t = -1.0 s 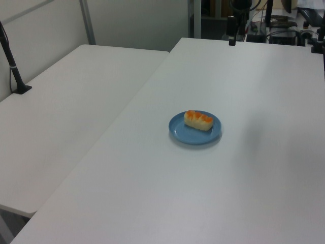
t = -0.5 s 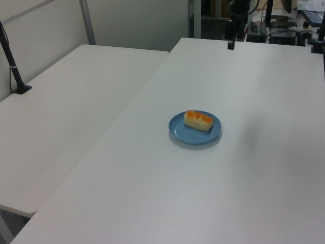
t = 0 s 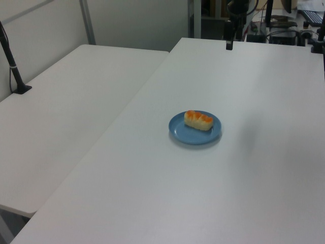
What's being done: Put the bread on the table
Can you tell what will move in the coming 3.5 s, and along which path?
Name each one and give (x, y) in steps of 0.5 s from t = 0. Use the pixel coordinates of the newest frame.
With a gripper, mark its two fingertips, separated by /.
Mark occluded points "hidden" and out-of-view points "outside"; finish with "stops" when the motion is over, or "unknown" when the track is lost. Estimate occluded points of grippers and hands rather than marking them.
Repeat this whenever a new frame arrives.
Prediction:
bread loaf: (199, 120) (199, 120) (199, 120) (199, 121) (200, 108) (217, 82) (227, 82) (229, 87)
black robot gripper: (229, 49)/(239, 39) (207, 73)/(220, 63) (192, 115)/(205, 103) (197, 123)/(204, 114) (201, 111)/(204, 103) (218, 84)/(218, 77) (227, 82)/(228, 74) (224, 77)/(230, 65)

